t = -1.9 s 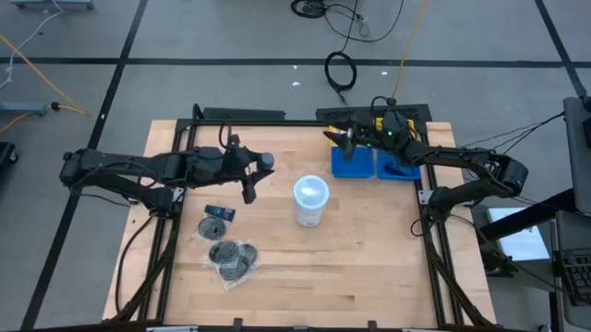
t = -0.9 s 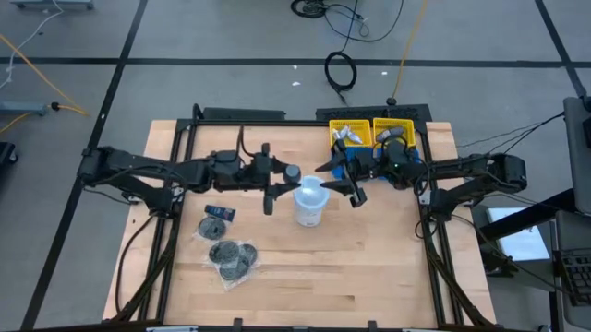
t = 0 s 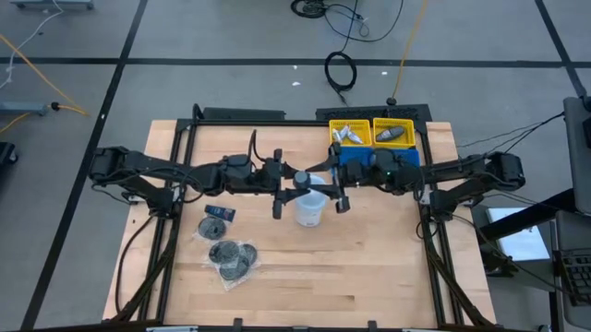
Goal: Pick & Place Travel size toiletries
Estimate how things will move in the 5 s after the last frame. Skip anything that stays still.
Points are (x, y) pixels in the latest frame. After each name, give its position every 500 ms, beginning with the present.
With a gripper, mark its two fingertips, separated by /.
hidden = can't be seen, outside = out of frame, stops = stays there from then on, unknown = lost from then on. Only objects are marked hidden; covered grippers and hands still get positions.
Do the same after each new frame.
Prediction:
dark gray toiletry bottle: (301, 181) (299, 182) (300, 183) (300, 183) (300, 183) (300, 184) (302, 183) (317, 172) (350, 153) hidden hidden
robot's left gripper: (311, 178)/(311, 191) (310, 178)/(311, 190) (310, 178)/(310, 190) (310, 177)/(311, 190) (309, 178)/(310, 190) (309, 178)/(310, 191) (309, 171)/(311, 192) (303, 172)/(304, 195) (293, 197)/(291, 217) (282, 216)/(280, 234) (279, 217)/(278, 234)
robot's right gripper: (307, 184)/(306, 170) (303, 187)/(302, 173) (302, 190)/(300, 175) (299, 192)/(298, 172) (289, 191)/(289, 173) (289, 189)/(289, 176) (291, 189)/(290, 176) (306, 179)/(308, 165) (343, 154)/(349, 143) (369, 130)/(379, 123) (389, 119)/(400, 115)

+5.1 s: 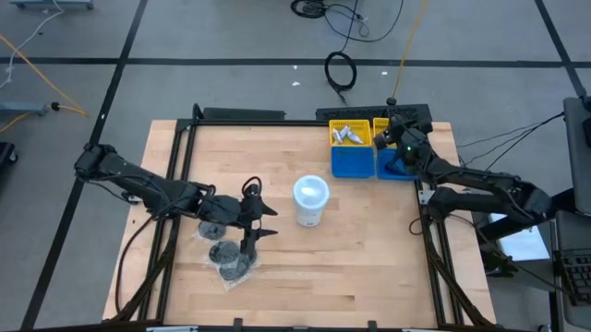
round wrapped soap: (211, 228) (211, 228) (211, 228) (211, 228) (211, 228) (211, 228) (211, 228) (211, 228) (208, 228) (211, 219) (241, 196)
robot's left gripper: (279, 215)/(279, 232) (279, 215)/(279, 232) (279, 215)/(279, 231) (279, 215)/(279, 231) (257, 206)/(263, 219) (230, 218)/(240, 228) (213, 227)/(224, 237) (211, 231)/(221, 241) (211, 235)/(211, 236) (212, 227)/(212, 227) (242, 207)/(242, 207)
robot's right gripper: (390, 118)/(401, 114) (389, 115)/(399, 111) (388, 113)/(398, 109) (387, 114)/(398, 109) (378, 112)/(388, 107) (364, 121)/(374, 115) (354, 133)/(364, 125) stops

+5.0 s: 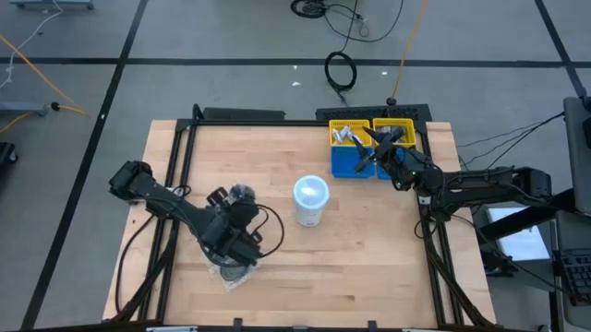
round wrapped soap: (241, 196) (258, 184) (297, 198) (319, 207) (326, 206) (334, 204) (339, 203) (340, 202) (332, 187) (334, 160) (343, 156)
robot's left gripper: (242, 207)/(242, 207) (261, 197)/(261, 197) (294, 211)/(294, 211) (311, 216)/(311, 216) (320, 210)/(320, 210) (327, 209)/(327, 209) (330, 208)/(330, 208) (331, 199)/(328, 206) (312, 180)/(310, 190) (296, 185)/(296, 194) (279, 182)/(281, 189)
robot's right gripper: (353, 136)/(362, 127) (352, 136)/(362, 128) (342, 151)/(348, 140) (341, 176)/(341, 163) (344, 193)/(342, 179) (346, 205)/(343, 191) (345, 201)/(344, 200) (344, 200)/(344, 200) (340, 188)/(340, 187) (340, 162)/(340, 162) (349, 158)/(349, 158)

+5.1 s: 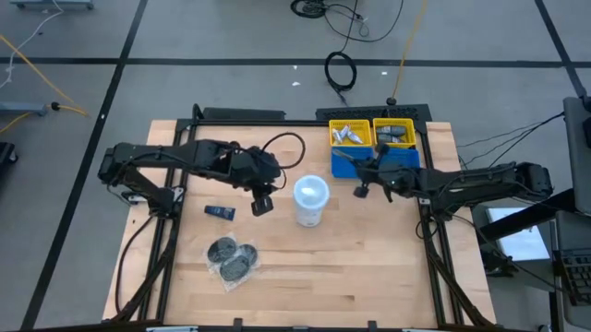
robot's left gripper: (276, 182)/(277, 189) (262, 195)/(264, 201) (253, 212)/(256, 218) (252, 217)/(254, 224) (249, 220)/(252, 227) (235, 241)/(239, 247) (216, 261)/(222, 273) (208, 263)/(213, 273) (203, 258)/(207, 267) (200, 256)/(200, 256) (214, 241)/(214, 241)

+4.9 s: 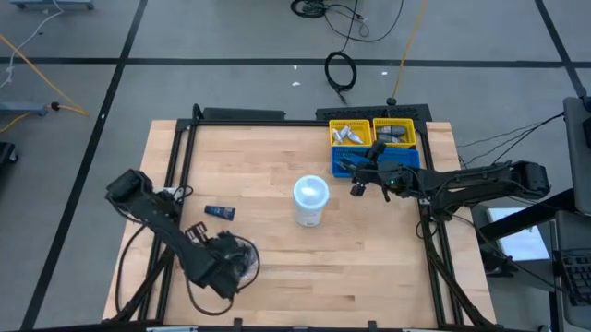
round wrapped soap: (220, 241) (224, 231) (241, 214) (255, 196) (283, 200) (306, 206) (322, 209) (322, 207) (322, 207) (323, 202) (325, 180)
robot's left gripper: (210, 245)/(210, 245) (226, 227)/(226, 227) (236, 204)/(236, 204) (248, 184)/(248, 184) (281, 184)/(281, 184) (311, 194)/(311, 194) (325, 196)/(325, 196) (326, 194)/(326, 194) (326, 192)/(326, 192) (316, 169)/(319, 179) (279, 157)/(286, 169)
robot's right gripper: (343, 163)/(349, 152) (344, 163)/(349, 152) (339, 159)/(346, 148) (333, 170)/(338, 157) (333, 187)/(334, 172) (335, 200)/(332, 186) (335, 213)/(328, 199) (331, 212)/(327, 202) (329, 207)/(329, 206) (330, 207)/(329, 206) (329, 187)/(329, 187)

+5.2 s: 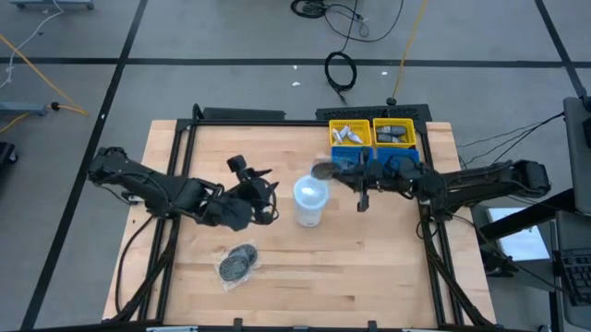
round wrapped soap: (325, 171) (339, 154) (347, 152) (350, 156) (349, 160) (350, 162) (351, 163) stops
robot's left gripper: (274, 169)/(280, 180) (261, 179)/(266, 189) (256, 190)/(260, 200) (253, 191)/(258, 201) (252, 195)/(257, 205) (250, 195)/(255, 205) (242, 206)/(247, 216) (235, 230)/(240, 239) (235, 252)/(238, 260) (237, 257)/(240, 265) (237, 258)/(238, 260)
robot's right gripper: (332, 175)/(332, 175) (345, 158)/(345, 158) (354, 158)/(354, 158) (360, 157)/(360, 157) (361, 162)/(361, 162) (358, 164)/(360, 159) (358, 160)/(364, 149) (352, 162)/(358, 150) (347, 171)/(353, 159) stops

